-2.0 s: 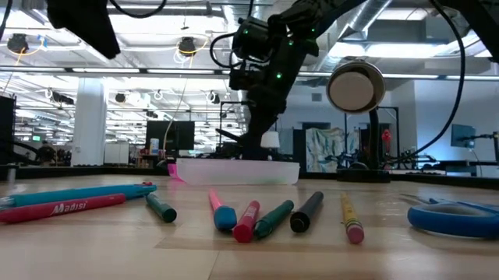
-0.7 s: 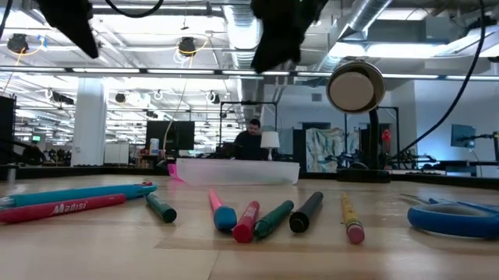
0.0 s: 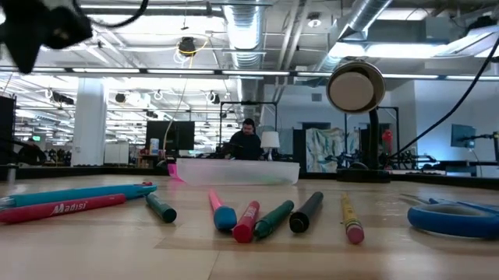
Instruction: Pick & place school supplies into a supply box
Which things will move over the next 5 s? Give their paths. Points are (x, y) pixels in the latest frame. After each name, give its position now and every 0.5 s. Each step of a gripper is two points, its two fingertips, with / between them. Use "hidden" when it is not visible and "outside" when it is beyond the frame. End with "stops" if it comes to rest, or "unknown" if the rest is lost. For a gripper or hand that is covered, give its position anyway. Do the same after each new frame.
green pen: hidden hidden hidden hidden (22, 191) (60, 189) (89, 183) (143, 162) (197, 141) (225, 144) (236, 164)
robot's left gripper: (24, 73)/outside outside outside outside (29, 196)/(15, 197) (68, 193)/(65, 194) (84, 189)/(84, 189) (158, 147)/(158, 147) (220, 122)/(220, 121) (218, 140)/(219, 140) (216, 141)/(218, 141)

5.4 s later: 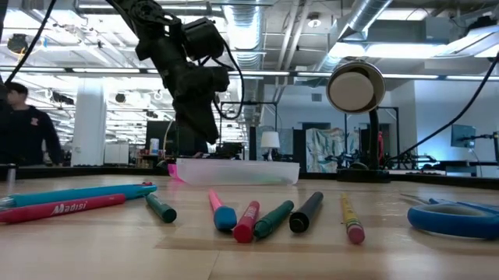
yellow pencil with pink eraser: (351, 218) (351, 218) (351, 218) (351, 218) (351, 218) (351, 218) (356, 219) (362, 219) (369, 220) (382, 220) (395, 220)
robot's left gripper: (213, 141)/(215, 137) (203, 92)/(202, 85) (197, 51)/(196, 43) (196, 48)/(194, 40) (189, 48)/(184, 39) (177, 36)/(171, 28) (173, 33)/(168, 24) (171, 35)/(166, 27) (168, 39)/(162, 31) stops
robot's right gripper: outside outside (376, 36)/(384, 45) (351, 68)/(367, 78) (333, 87)/(355, 97) (330, 147)/(358, 156) (336, 192)/(366, 199) (343, 192)/(372, 198) (355, 224)/(383, 228) (385, 230)/(389, 230) (384, 230)/(384, 230)

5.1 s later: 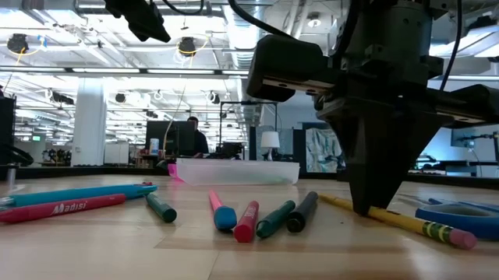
yellow pencil with pink eraser: (398, 220) (390, 189) (363, 158) (305, 125) (259, 110) (241, 122) (240, 137) (244, 148) hidden hidden hidden
robot's left gripper: (168, 39)/(162, 31) (167, 39)/(162, 32) (167, 39)/(162, 32) (170, 37)/(166, 29) (166, 26)/(164, 13) (162, 18)/(163, 6) (161, 18)/(161, 8) (159, 22)/(160, 12) (159, 22)/(160, 12) (141, 33)/(139, 24) (92, 20)/(76, 2)
robot's right gripper: (382, 226)/(383, 226) (377, 197)/(377, 197) (355, 142)/(355, 142) (291, 98)/(291, 98) (273, 115)/(273, 115) (236, 117)/(236, 117) (246, 139)/(246, 139) (254, 151)/(254, 151) (250, 150)/(250, 149) (244, 126)/(245, 126) (243, 53)/(245, 57)

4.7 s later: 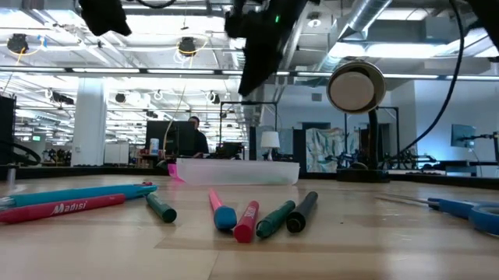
yellow pen: hidden hidden hidden hidden hidden hidden (2, 196) (31, 185) (112, 146) (181, 130) (221, 145)
robot's left gripper: (128, 32)/(122, 20) (62, 28)/(40, 7) (5, 52)/outside outside outside outside outside (24, 200)/(19, 200) (112, 142)/(111, 141) (200, 122)/(200, 121) (223, 137)/(224, 136)
robot's right gripper: (241, 95)/(242, 96) (248, 23)/(249, 28) outside outside outside outside outside outside outside outside outside

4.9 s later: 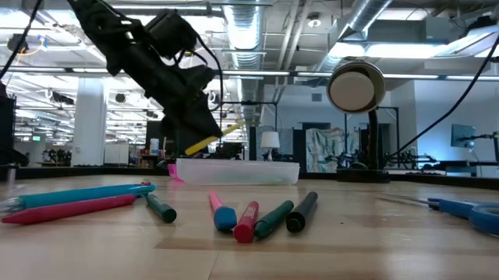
yellow pen: (215, 138) (236, 166) (246, 180) stops
black pen: (302, 212) (302, 212) (302, 212) (302, 212) (302, 212) (302, 212) (302, 212) (304, 210) (307, 208) (310, 206) (329, 202)
pink pencil with blue eraser cap: (221, 211) (221, 211) (221, 211) (221, 211) (221, 211) (221, 211) (221, 211) (219, 211) (217, 211) (214, 211) (189, 212)
red crayon: (246, 222) (246, 222) (246, 222) (246, 222) (246, 222) (246, 222) (246, 222) (243, 221) (239, 221) (234, 221) (220, 221)
green crayon: (273, 219) (273, 219) (273, 219) (273, 219) (273, 219) (273, 219) (273, 219) (266, 219) (257, 218) (249, 217) (234, 216)
robot's left gripper: (219, 136)/(220, 135) (231, 134)/(235, 132) (221, 131)/(225, 127) (206, 68)/(205, 59) (186, 46)/(185, 39) (169, 47)/(167, 38) (159, 44)/(156, 34) (157, 40)/(155, 31) (154, 40)/(153, 31) (156, 41)/(155, 33) (159, 41)/(158, 34)
robot's right gripper: outside outside outside outside (319, 10)/(316, 21) (302, 78)/(296, 86) (309, 155)/(297, 158) (310, 183)/(296, 182) (317, 199)/(303, 196) (345, 212)/(331, 209) (373, 220)/(363, 219)

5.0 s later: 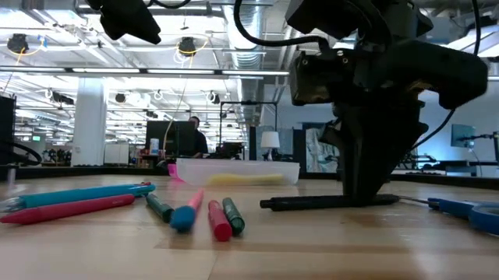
black pen: (330, 202) (354, 199) (355, 199) (357, 200) (357, 198) (356, 197) (356, 197) (355, 197) (353, 197) (352, 197) (314, 173)
robot's right gripper: (374, 221)/(365, 220) (379, 220)/(378, 220) (376, 218)/(376, 218) (362, 214)/(363, 216) (344, 214)/(347, 214) (345, 214)/(347, 213) (347, 213)/(347, 213) (346, 213)/(347, 212) (348, 214)/(347, 213) (348, 213)/(347, 213) (310, 180)/(309, 180)

